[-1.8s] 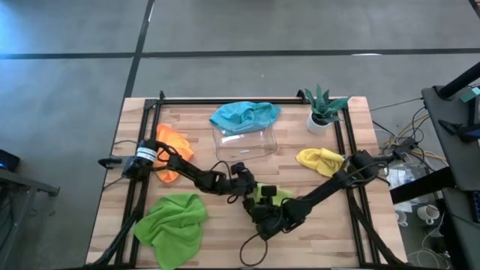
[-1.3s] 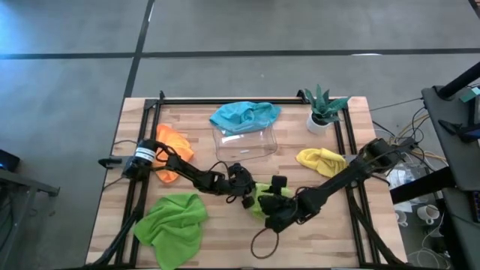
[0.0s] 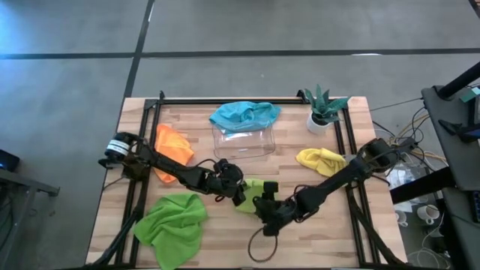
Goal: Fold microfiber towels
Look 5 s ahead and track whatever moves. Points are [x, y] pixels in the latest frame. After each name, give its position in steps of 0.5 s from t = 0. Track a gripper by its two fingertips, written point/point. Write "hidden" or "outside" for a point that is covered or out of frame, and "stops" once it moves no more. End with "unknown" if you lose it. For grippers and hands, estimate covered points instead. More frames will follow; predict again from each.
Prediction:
light green microfiber towel: [256, 197] [255, 195] [254, 196] [256, 203] [256, 210] [255, 204] [253, 200] [252, 200] [251, 200] [251, 202] [252, 205]
robot's left gripper: [243, 174]/[247, 182] [235, 178]/[240, 188] [232, 182]/[237, 192] [234, 195]/[238, 205] [233, 204]/[237, 214] [232, 205]/[236, 215] [233, 202]/[236, 213] [234, 202]/[237, 212] [232, 203]/[235, 214] [232, 192]/[236, 202] [234, 202]/[236, 214]
robot's right gripper: [255, 212]/[255, 202] [255, 193]/[255, 193] [250, 185]/[250, 185] [253, 205]/[253, 205] [244, 198]/[244, 198] [241, 186]/[241, 186] [236, 191]/[236, 191] [236, 204]/[236, 204] [235, 209]/[235, 209] [235, 211]/[235, 211] [242, 210]/[242, 210]

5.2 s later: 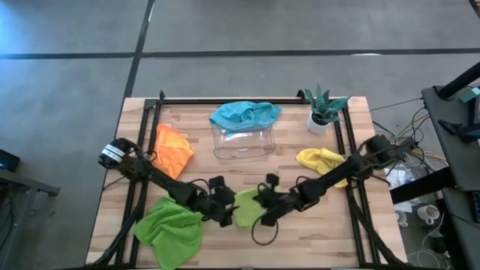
light green microfiber towel: [253, 206] [251, 206] [248, 207] [247, 207] [253, 209] [280, 213] [306, 214] stops
darker green microfiber towel: [173, 227] [173, 227] [173, 227] [173, 227] [173, 227] [173, 227] [173, 227] [173, 227] [176, 226] [178, 224] [190, 214]
robot's left gripper: [236, 193]/[239, 204] [231, 194]/[233, 205] [231, 194]/[232, 206] [209, 230]/[205, 244] [209, 222]/[208, 236] [209, 221]/[208, 235] [194, 240]/[192, 252] [163, 266]/outside [165, 262]/outside [172, 256]/[171, 268] [211, 250]/[210, 264]
robot's right gripper: [253, 199]/[253, 199] [260, 187]/[260, 187] [257, 187]/[257, 187] [242, 202]/[242, 202] [233, 197]/[233, 197] [272, 201]/[272, 201] [275, 202]/[275, 202] [219, 244]/[217, 238] [198, 253]/[195, 244] [202, 234]/[202, 234] [227, 210]/[227, 210]

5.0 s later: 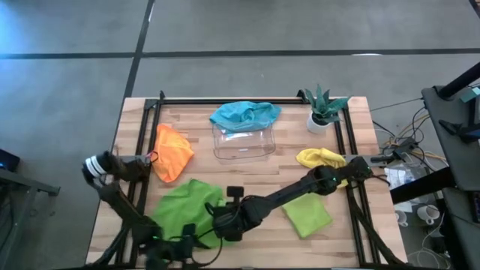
darker green microfiber towel: [190, 214] [212, 207] [215, 209] [215, 209] [215, 209] [214, 211] [213, 212] [213, 213] [216, 216] [222, 217] [227, 232]
robot's left gripper: [211, 250]/[210, 264] [208, 243]/[207, 257] [186, 250]/[183, 264] [169, 245]/[163, 258] [170, 238]/[166, 246] [168, 242]/[168, 242] [169, 247]/[169, 247] [169, 247]/[169, 247] [175, 250]/[175, 250] [183, 230]/[183, 230] [178, 227]/[178, 227]
robot's right gripper: [227, 210]/[227, 210] [260, 203]/[260, 200] [262, 242]/[260, 233] [258, 244]/[255, 236] [257, 243]/[255, 237] [258, 248]/[255, 240] [260, 250]/[256, 241] [260, 242]/[258, 235] [259, 239]/[259, 238] [261, 203]/[261, 203] [270, 199]/[270, 199]

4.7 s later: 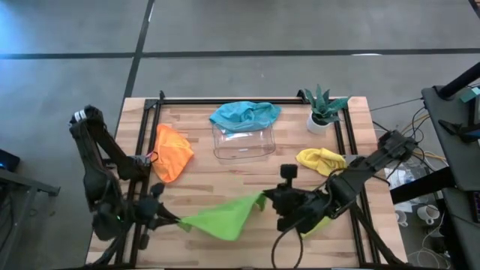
darker green microfiber towel: [226, 217] [228, 242] [229, 207] [233, 187] [235, 222] [234, 222] [234, 218] stops
robot's left gripper: [181, 220]/[181, 220] [171, 261]/[171, 261] [185, 186]/[185, 186] [183, 209]/[183, 209] [189, 262]/[189, 262] [194, 226]/[194, 226] [195, 214]/[195, 214] [193, 212]/[193, 212] [190, 210]/[190, 210] [190, 211]/[190, 211] [193, 208]/[194, 214]
robot's right gripper: [264, 193]/[264, 193] [279, 220]/[279, 220] [273, 177]/[273, 177] [273, 188]/[273, 188] [277, 242]/[277, 242] [271, 214]/[271, 214] [276, 203]/[276, 203] [275, 195]/[275, 195] [275, 187]/[276, 187] [271, 191]/[271, 187] [267, 193]/[268, 184]

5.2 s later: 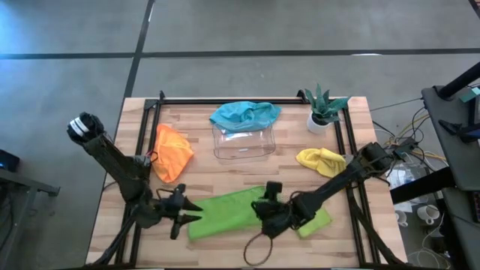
darker green microfiber towel: [234, 214] [235, 211] [238, 204] [238, 206] [239, 209] [248, 202] stops
robot's left gripper: [202, 211]/[202, 217] [206, 227]/[206, 232] [211, 230]/[211, 236] [213, 213]/[214, 219] [213, 234]/[213, 240] [215, 238]/[214, 244] [215, 234]/[214, 240] [232, 222]/[232, 229] [240, 208]/[241, 215] [241, 211]/[241, 217] [233, 219]/[232, 225]
robot's right gripper: [257, 208]/[258, 199] [272, 208]/[271, 199] [269, 192]/[269, 183] [271, 205]/[272, 196] [263, 196]/[265, 187] [265, 172]/[265, 164] [251, 213]/[249, 204] [248, 226]/[246, 216] [243, 227]/[244, 217] [241, 224]/[241, 217] [241, 218]/[241, 218]

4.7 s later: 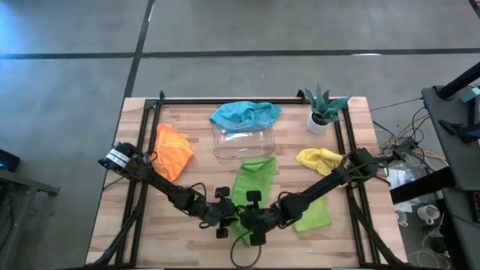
robot's left gripper: [241, 211]/[241, 218] [233, 213]/[233, 219] [224, 230]/[223, 236] [214, 230]/[213, 235] [217, 226]/[216, 232] [217, 224]/[217, 230] [222, 229]/[224, 233] [224, 231]/[224, 231] [221, 238]/[221, 238] [213, 241]/[214, 242] [235, 219]/[235, 220]
robot's right gripper: [240, 220]/[240, 216] [242, 216]/[242, 216] [245, 215]/[245, 215] [241, 219]/[241, 219] [225, 231]/[225, 229] [228, 240]/[227, 231] [234, 238]/[233, 230] [241, 242]/[239, 233] [242, 249]/[240, 240] [249, 251]/[248, 242] [254, 249]/[252, 240]

